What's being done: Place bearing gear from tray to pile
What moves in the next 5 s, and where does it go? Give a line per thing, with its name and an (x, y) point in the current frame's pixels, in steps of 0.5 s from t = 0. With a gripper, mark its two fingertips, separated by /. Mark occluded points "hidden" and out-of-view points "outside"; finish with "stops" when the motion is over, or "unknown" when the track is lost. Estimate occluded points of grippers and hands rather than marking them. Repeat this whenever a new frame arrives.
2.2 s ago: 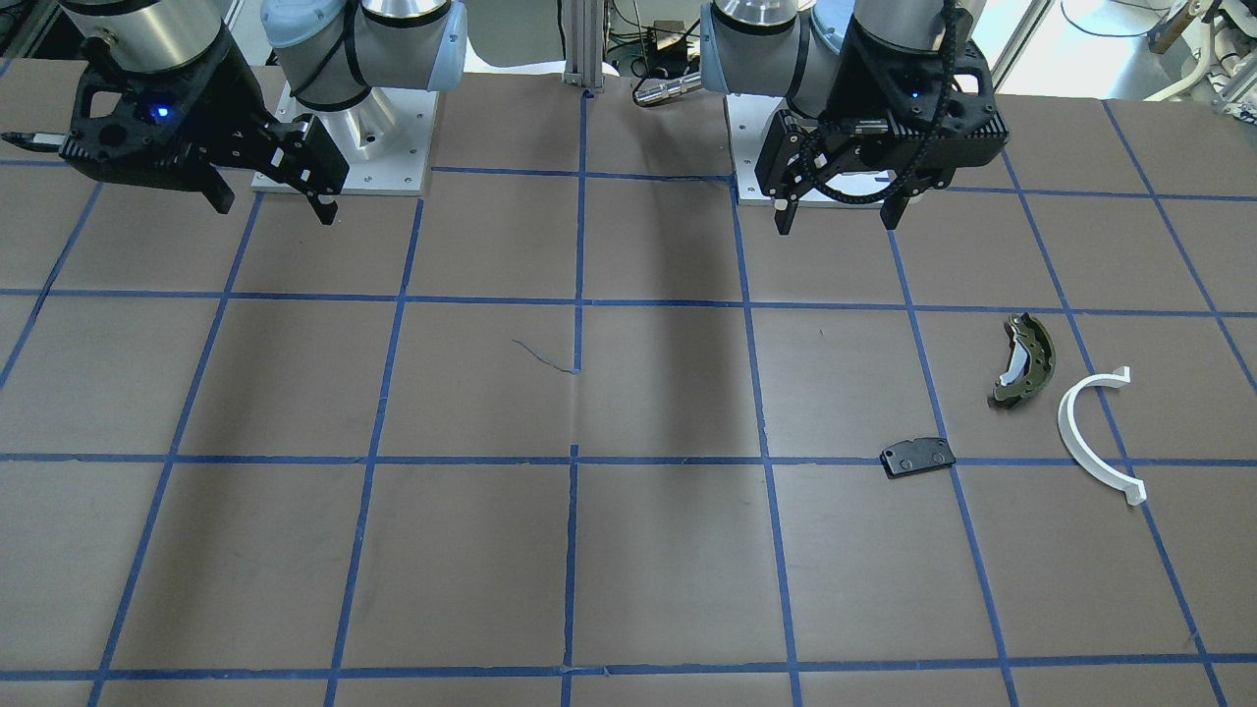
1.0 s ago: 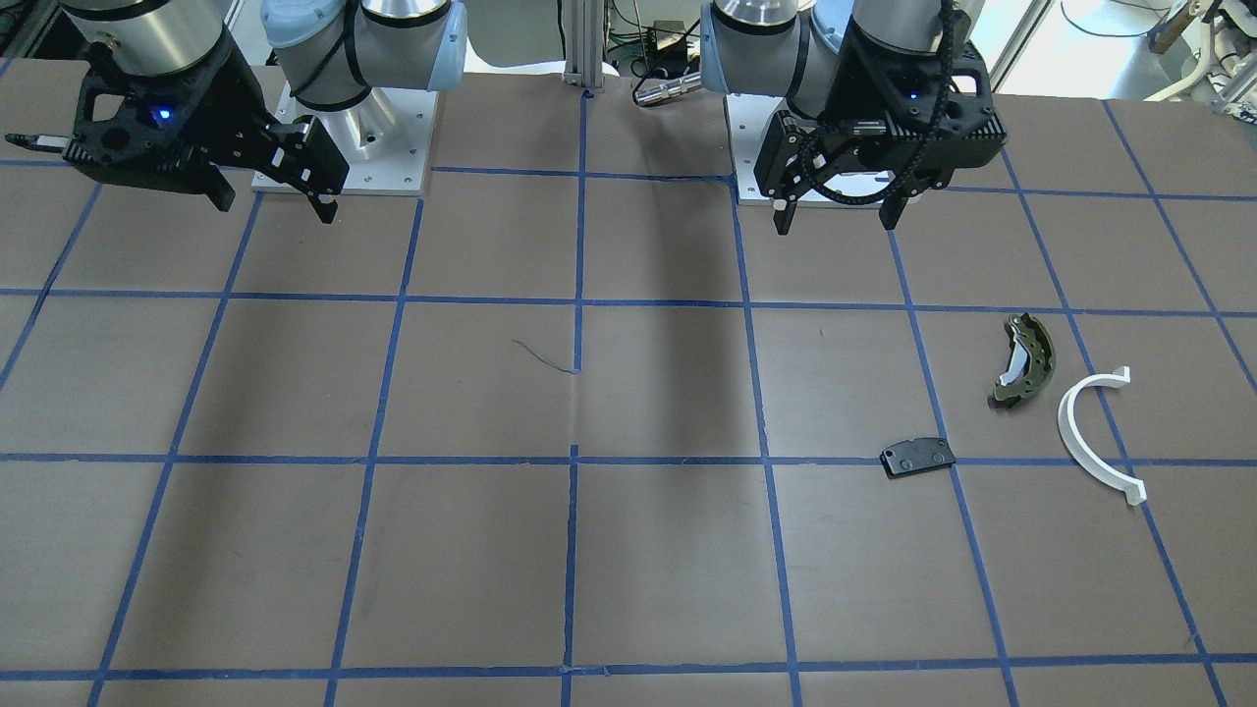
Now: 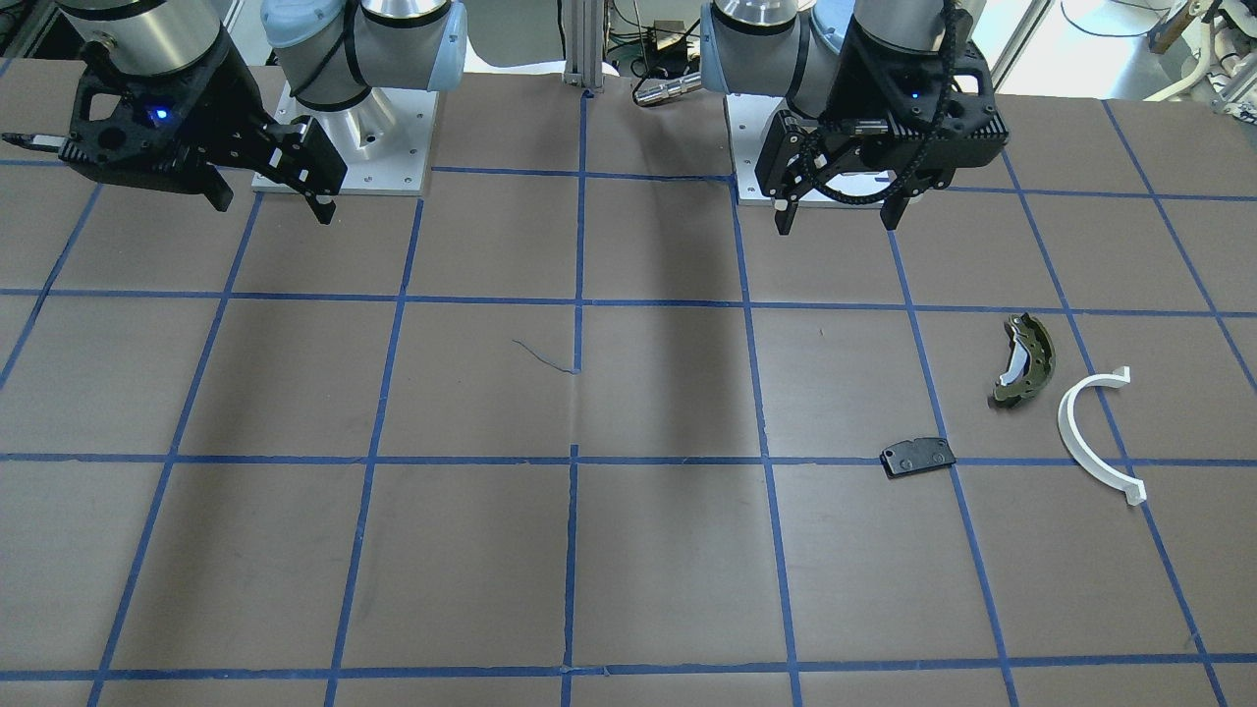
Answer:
robot's right gripper: (323, 217)/(229, 204) (262, 237)/(165, 215) (125, 264)/(25, 247) outside outside outside outside outside outside outside outside

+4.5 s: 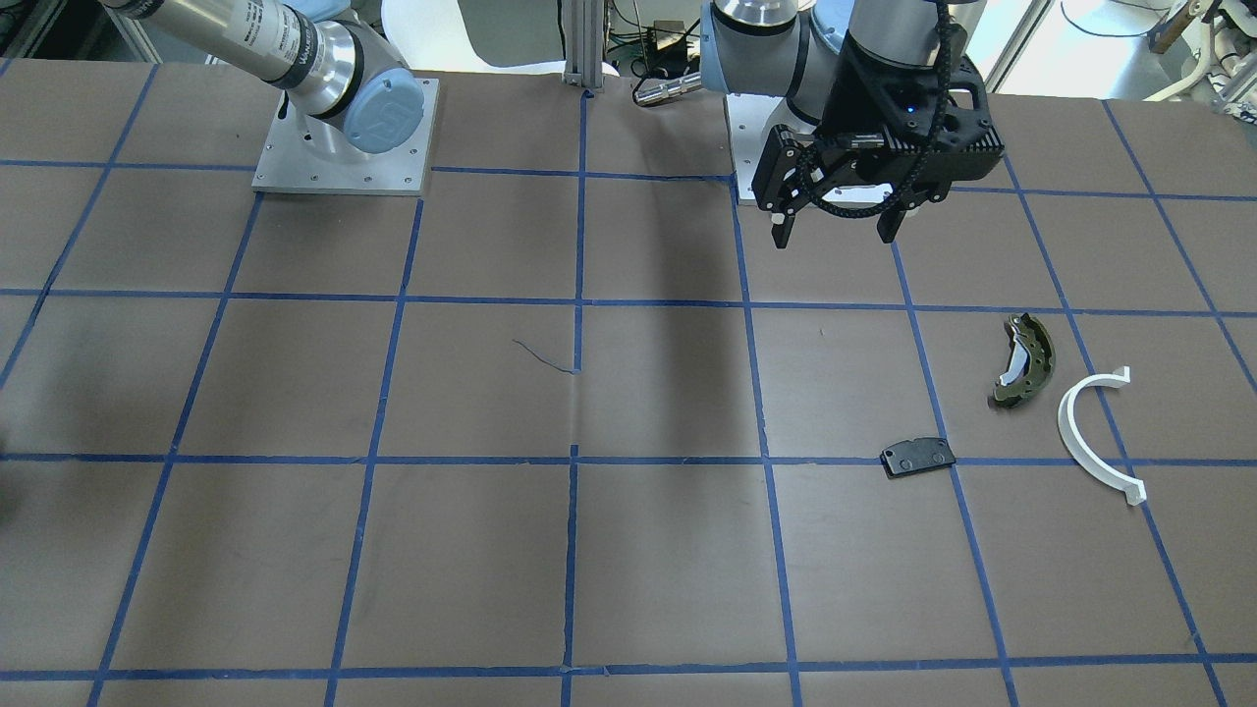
robot's left gripper: (877, 239)/(782, 243) (877, 237)/(782, 242) (878, 238)/(782, 242) (876, 238)/(781, 241) (878, 237)/(782, 241) (877, 238)/(782, 242) (877, 244)/(782, 248) (878, 245)/(782, 249) (877, 244)/(781, 247) (873, 251)/(779, 256) (842, 305)/(756, 310)
robot's right gripper: outside outside outside outside outside (71, 423)/(49, 425) (329, 438)/(308, 437) (510, 433)/(492, 432) (598, 402)/(581, 401) (617, 397)/(587, 395) (553, 435)/(483, 429)

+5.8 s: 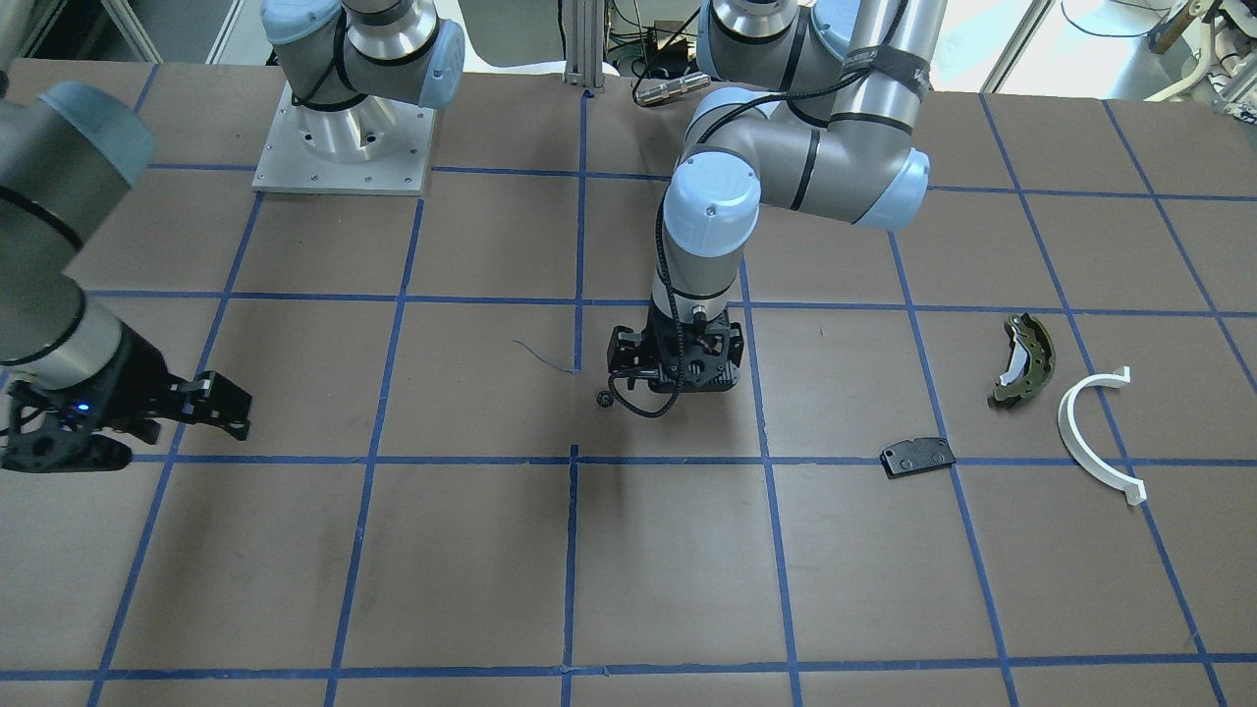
small black bearing gear: (603, 399) hidden hidden hidden hidden hidden hidden hidden (923, 381) hidden hidden
robot's left gripper: (707, 379)/(638, 382) (643, 392)/(578, 390) (633, 397)/(578, 395) (617, 403)/(594, 402) (648, 422)/(630, 422) (788, 426)/(769, 428) (908, 388)/(890, 389) (944, 373)/(925, 375) (949, 378)/(884, 383) (894, 347)/(815, 357) (859, 282)/(765, 284)
robot's right gripper: (250, 431)/(168, 434) (66, 388)/outside outside outside outside outside outside outside outside outside outside

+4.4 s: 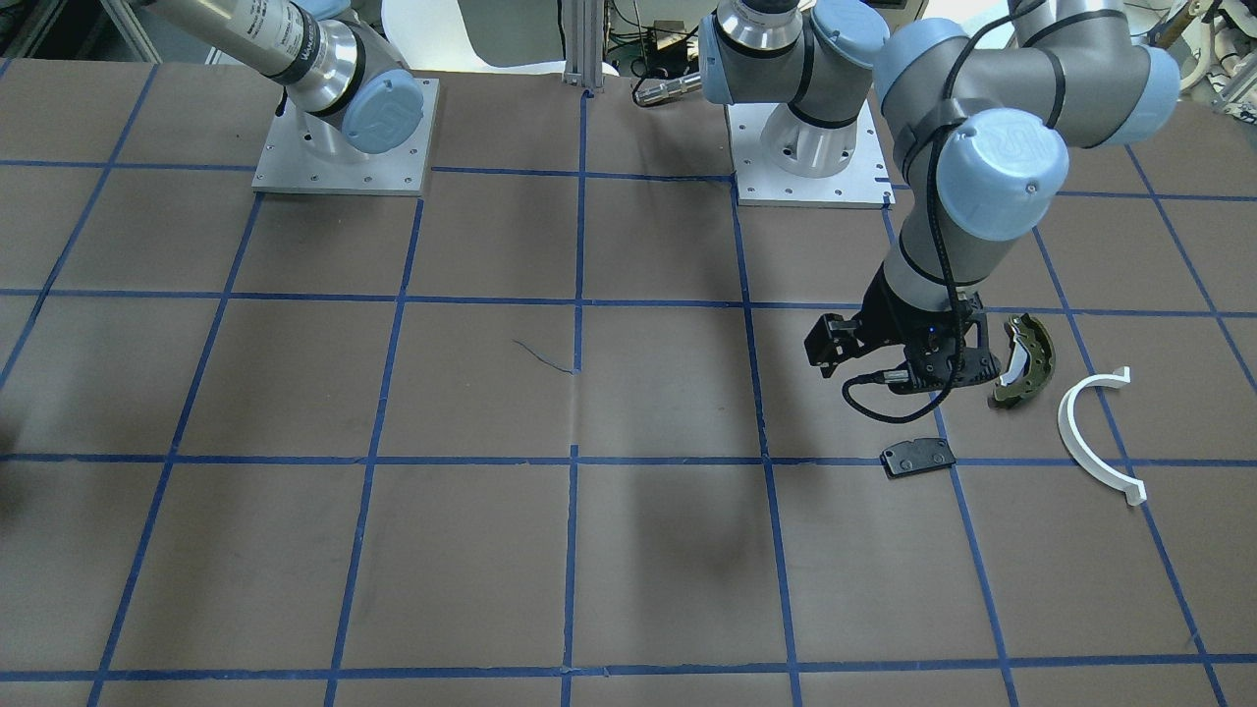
robot's left gripper: (905, 361)/(829, 371) (860, 285)/(767, 287) (864, 278)/(767, 279) (868, 271)/(771, 271) (870, 269)/(772, 270) (871, 268)/(773, 269) (871, 268)/(773, 269) (866, 278)/(770, 280) (819, 333)/(735, 335) (725, 379)/(655, 385) (658, 379)/(596, 383)
robot's right gripper: outside outside (24, 399)/(2, 404) (231, 387)/(211, 389) (419, 397)/(401, 397) (558, 392)/(540, 390) (623, 383)/(606, 381) (641, 385)/(597, 382) (585, 411)/(517, 409) (447, 393)/(374, 387) (366, 289)/(284, 276)

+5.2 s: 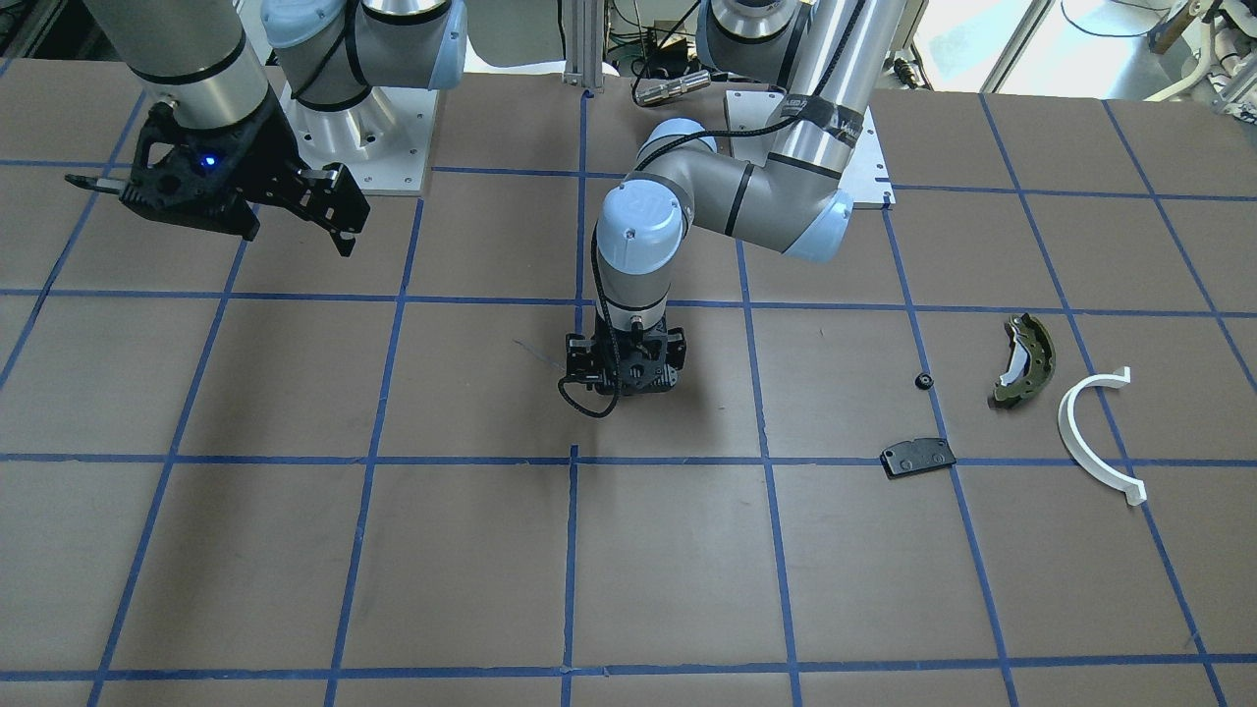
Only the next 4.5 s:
robot's left gripper: (652, 379)/(591, 383) (646, 386)/(595, 389) (639, 397)/(621, 398) (740, 405)/(722, 407) (891, 376)/(872, 375) (964, 367)/(946, 366) (976, 370)/(925, 370) (949, 357)/(879, 360) (872, 279)/(787, 280) (857, 223)/(765, 220)
robot's right gripper: (348, 251)/(261, 236) (330, 238)/(238, 222) (332, 236)/(240, 220) (332, 236)/(240, 219) stops

